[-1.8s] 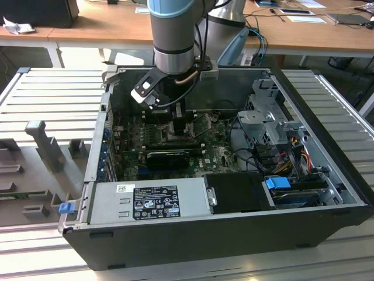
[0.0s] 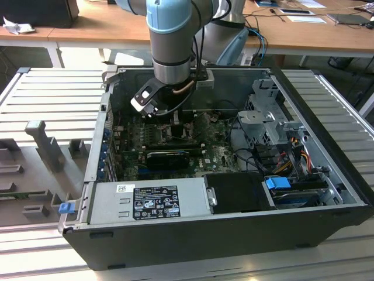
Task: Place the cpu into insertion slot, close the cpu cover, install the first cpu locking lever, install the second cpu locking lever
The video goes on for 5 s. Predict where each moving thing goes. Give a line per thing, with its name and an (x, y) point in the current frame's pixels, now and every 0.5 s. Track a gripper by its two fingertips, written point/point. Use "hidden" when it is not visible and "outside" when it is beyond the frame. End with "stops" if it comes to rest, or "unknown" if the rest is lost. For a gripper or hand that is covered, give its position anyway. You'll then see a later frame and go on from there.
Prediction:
gripper: (177, 140)/(176, 129) (177, 140)/(176, 129) (177, 141)/(176, 128) (177, 141)/(176, 127) (177, 139)/(176, 127) (177, 135)/(176, 130) (177, 132)/(177, 132) (177, 131)/(177, 131) stops

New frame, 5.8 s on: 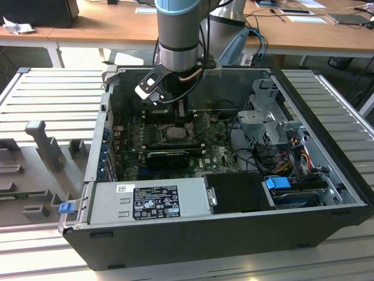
gripper: (180, 127)/(180, 127) (180, 126)/(180, 125) (180, 124)/(180, 124) (182, 123)/(182, 123) (182, 121)/(182, 121) (183, 121)/(183, 121) (184, 120)/(184, 120) (184, 119)/(184, 119) (185, 118)/(185, 118) stops

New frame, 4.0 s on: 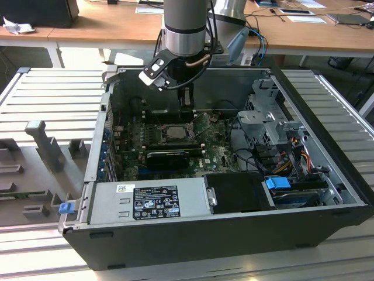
gripper: (185, 118)/(185, 118) (185, 117)/(185, 117) (186, 116)/(186, 116) (188, 116)/(188, 116) (189, 114)/(189, 114) (191, 114)/(191, 114) (195, 114)/(195, 114) (198, 114)/(198, 113) (199, 114)/(199, 113) (201, 113)/(200, 113) (202, 113)/(202, 113)

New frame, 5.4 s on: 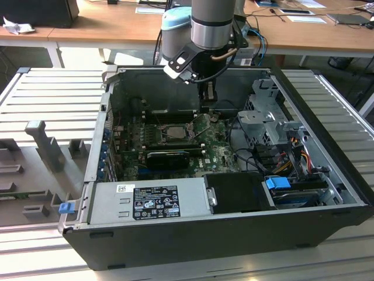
gripper: (204, 113)/(204, 113) (205, 113)/(205, 113) (209, 113)/(209, 113) (210, 113)/(210, 113) (212, 114)/(212, 114) (212, 116)/(212, 116) (216, 116)/(216, 116) (216, 120)/(216, 120) (216, 121)/(216, 121) (215, 121)/(215, 120) (212, 121)/(212, 121)

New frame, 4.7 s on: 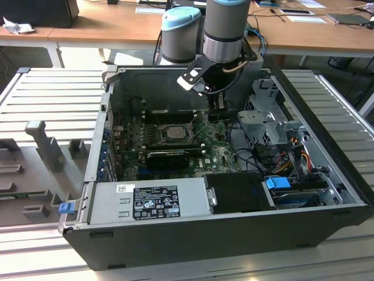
metal CPU cover frame: (199, 124) (198, 124) (197, 123) (196, 123) (195, 122) (194, 122) (193, 122) stops
gripper: (214, 121)/(214, 120) (211, 121)/(211, 121) (210, 121)/(210, 121) (208, 121)/(208, 121) (206, 121)/(206, 121) (204, 121)/(204, 121) (203, 121)/(203, 121) (202, 121)/(202, 121) stops

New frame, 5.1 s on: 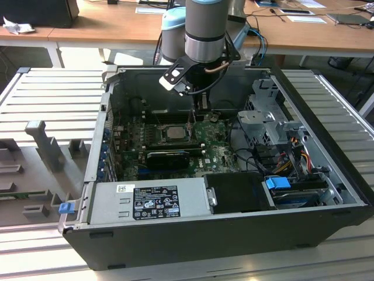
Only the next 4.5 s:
metal CPU cover frame: (190, 122) (187, 122) (182, 126) (176, 132) stops
gripper: (199, 121)/(199, 121) (197, 121)/(197, 121) (196, 121)/(196, 121) (194, 122)/(193, 122) (190, 126)/(190, 126) (183, 127)/(183, 127) (176, 127)/(176, 127) stops

